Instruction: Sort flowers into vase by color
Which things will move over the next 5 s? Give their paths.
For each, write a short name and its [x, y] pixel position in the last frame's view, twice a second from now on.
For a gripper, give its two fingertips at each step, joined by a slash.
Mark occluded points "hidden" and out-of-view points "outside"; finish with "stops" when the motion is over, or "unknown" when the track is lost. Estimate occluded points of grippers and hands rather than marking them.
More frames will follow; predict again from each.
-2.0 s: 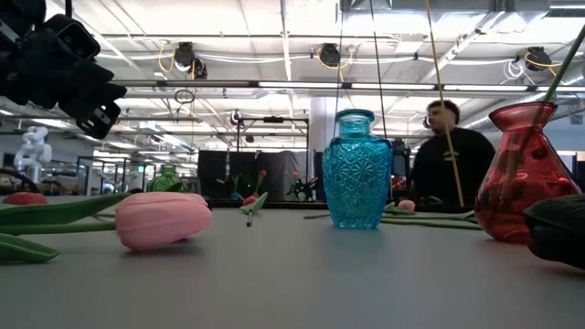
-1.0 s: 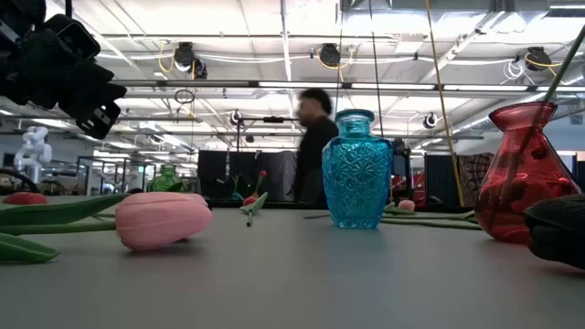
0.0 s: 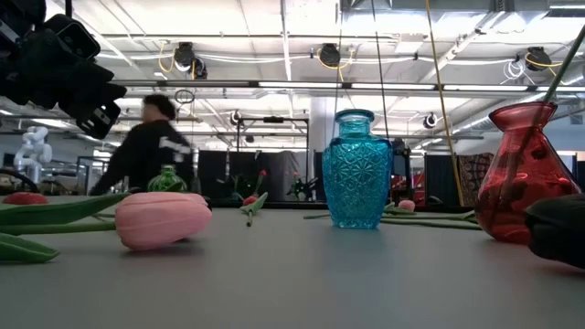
black tulip: [562, 230] [562, 230] [562, 230] [563, 228] [566, 227] [570, 226] [567, 142] hidden hidden hidden hidden
robot's left gripper: [119, 92]/[105, 77] [119, 92]/[105, 77] [119, 92]/[105, 77] [119, 92]/[105, 77] [119, 92]/[105, 77] [119, 92]/[105, 77] [119, 91]/[105, 77] [132, 57]/[120, 40] outside outside outside

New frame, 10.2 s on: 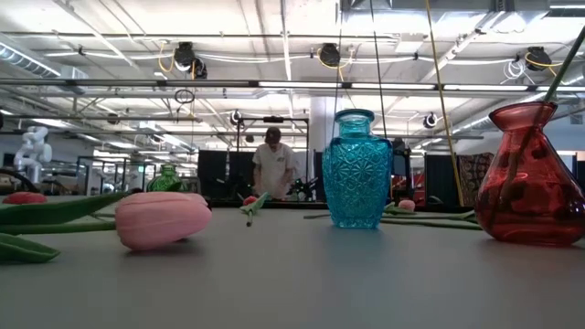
black tulip: [263, 23] [196, 42] [165, 46] [159, 52] [170, 50] [175, 52] [172, 60] [173, 67] [183, 76] [194, 86] [203, 90]
robot's left gripper: outside outside [177, 5]/[178, 5] [165, 39]/[165, 38] [180, 41]/[181, 40] [182, 37]/[183, 36] [180, 45]/[180, 45] [182, 50]/[183, 49] [190, 63]/[192, 62] [192, 68]/[197, 63] [169, 76]/[173, 72]

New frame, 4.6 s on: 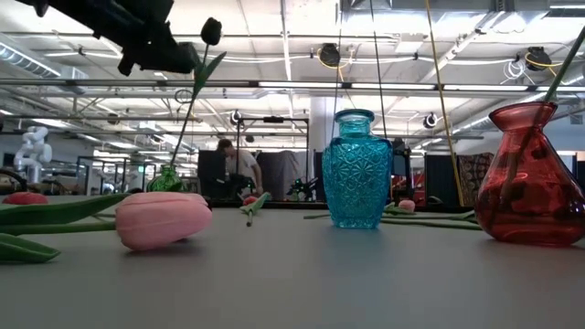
black tulip: [197, 88] [204, 91] [212, 94] [218, 96] stops
black tulip: [123, 222] [123, 222] [123, 222] [123, 222] [123, 222] [123, 222] [123, 222] [123, 222] [123, 222] [125, 221] [142, 203]
red tulip: [26, 200] [26, 200] [26, 200] [26, 200] [26, 200] [26, 200] [26, 200] [26, 200] [26, 200] [26, 200] [10, 200]
robot's left gripper: [189, 72]/[193, 67] [167, 72]/[171, 67] [151, 26]/[146, 11] [138, 23]/[125, 3] [121, 77]/[99, 61] [151, 146]/[117, 133] [138, 186]/[95, 182] [148, 212]/[109, 214] [149, 225]/[110, 229] [142, 226]/[117, 229] [132, 221]/[130, 222]

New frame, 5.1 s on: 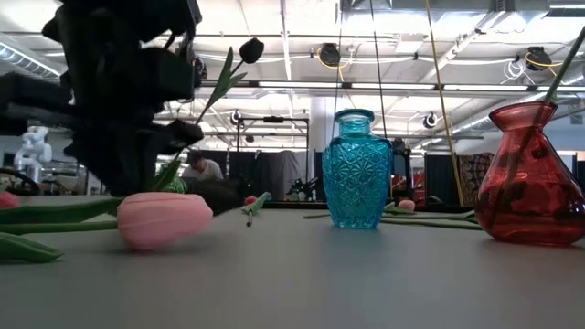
black tulip: [146, 199] [177, 120] [183, 69] [153, 57] [123, 46] [94, 59] [102, 44] [134, 73] [153, 67] [165, 72] [176, 81]
robot's left gripper: [138, 212]/[136, 212] [190, 130]/[188, 130] [224, 24]/[224, 23] outside [153, 11]/[154, 11] [119, 39]/[120, 39] [127, 19]/[127, 19] [152, 52]/[152, 52] [158, 50]/[159, 49] [176, 40]/[176, 40] [190, 56]/[191, 56]

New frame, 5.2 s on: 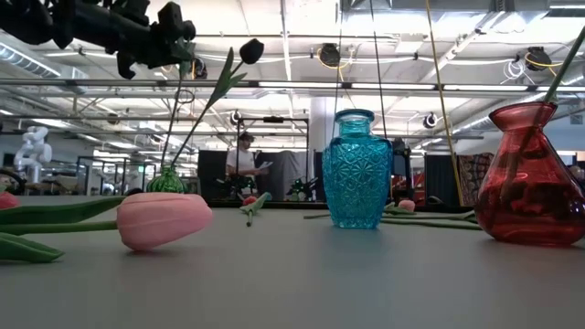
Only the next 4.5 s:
black tulip: [180, 84] [182, 77] [180, 87] [181, 95] [191, 115] stops
robot's left gripper: [191, 58]/[192, 58] [191, 48]/[191, 47] [192, 59]/[193, 58] [195, 68]/[196, 67] [196, 85]/[203, 78] [195, 65]/[200, 56] outside outside stops
robot's right gripper: outside outside outside outside outside outside outside outside outside [511, 32]/[516, 41]

